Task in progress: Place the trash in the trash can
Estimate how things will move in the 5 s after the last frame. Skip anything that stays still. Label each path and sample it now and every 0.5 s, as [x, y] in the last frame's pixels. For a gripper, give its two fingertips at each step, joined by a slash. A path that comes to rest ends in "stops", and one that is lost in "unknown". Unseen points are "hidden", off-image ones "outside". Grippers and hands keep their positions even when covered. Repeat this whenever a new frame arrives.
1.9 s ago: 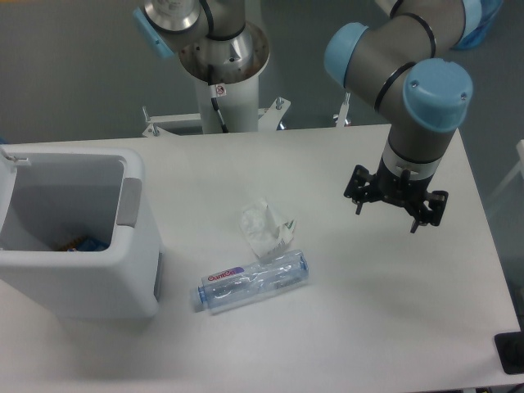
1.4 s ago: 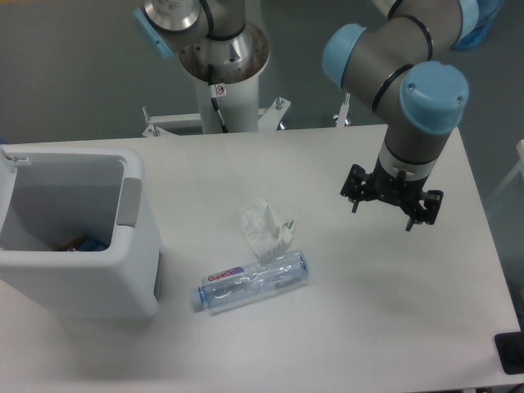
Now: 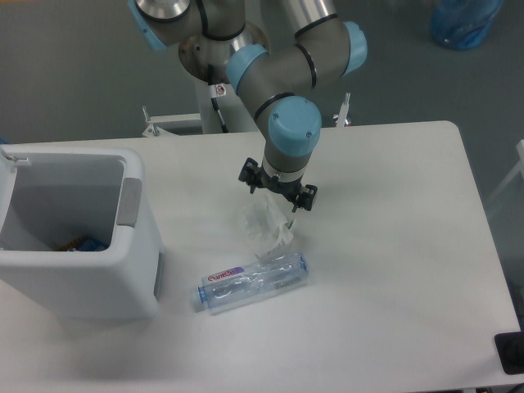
crumpled white plastic wrapper: [266, 229] [267, 228] [263, 230] [261, 231] [266, 233] [269, 237] [232, 214] [162, 195] [98, 199] [94, 248] [97, 245]
gripper: [294, 208]/[255, 190] [280, 211]/[262, 204] [275, 207]/[275, 207] [281, 208]/[281, 208] [285, 210]/[285, 210] [297, 216]/[297, 216] [267, 184]/[267, 184] [193, 163]/[193, 163] [132, 158]/[125, 154] [122, 164]/[71, 133] [189, 197]/[134, 173]

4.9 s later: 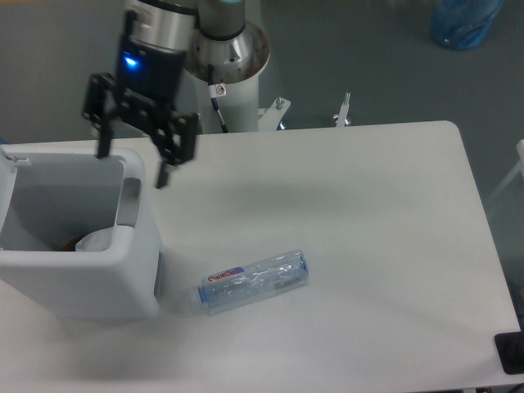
clear plastic water bottle: [251, 282] [251, 282] [251, 282] [251, 282] [251, 282] [251, 282] [251, 282] [251, 282] [254, 283] [268, 298] [254, 292]
gripper: [157, 185]/[104, 158] [263, 238]/[205, 218] [273, 260]/[226, 236] [258, 282]/[220, 253] [237, 295]/[204, 264] [220, 302]/[191, 269] [224, 306]/[197, 273] [232, 312]/[205, 282] [229, 317]/[214, 301] [252, 335]/[233, 320] [255, 350]/[226, 334]

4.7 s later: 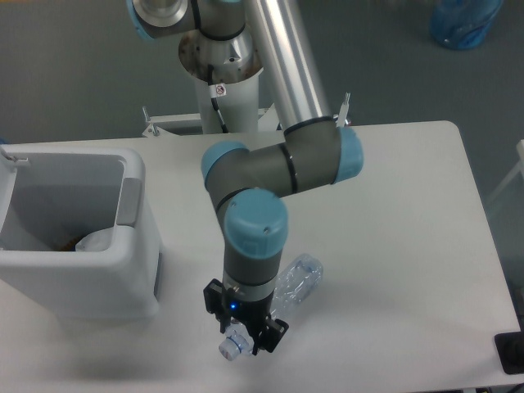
clear plastic water bottle: [274, 305] [239, 283] [203, 261] [147, 227] [71, 197] [42, 198] [46, 204] [61, 222] [61, 241] [55, 249] [54, 250]
gripper: [256, 350]/[234, 335] [253, 343]/[221, 326] [216, 299]/[179, 277] [137, 251]/[100, 219] [23, 203]/outside outside outside [20, 225]/outside [57, 228]/[23, 174] [178, 235]/[131, 188] [313, 244]/[259, 211]

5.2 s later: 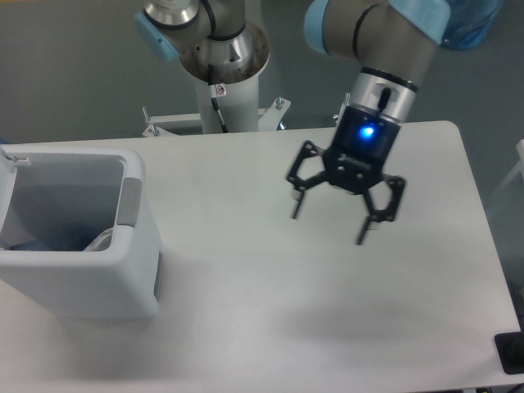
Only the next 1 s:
gripper: [356, 241]/[298, 218] [412, 222]/[353, 209] [429, 202]/[377, 182]

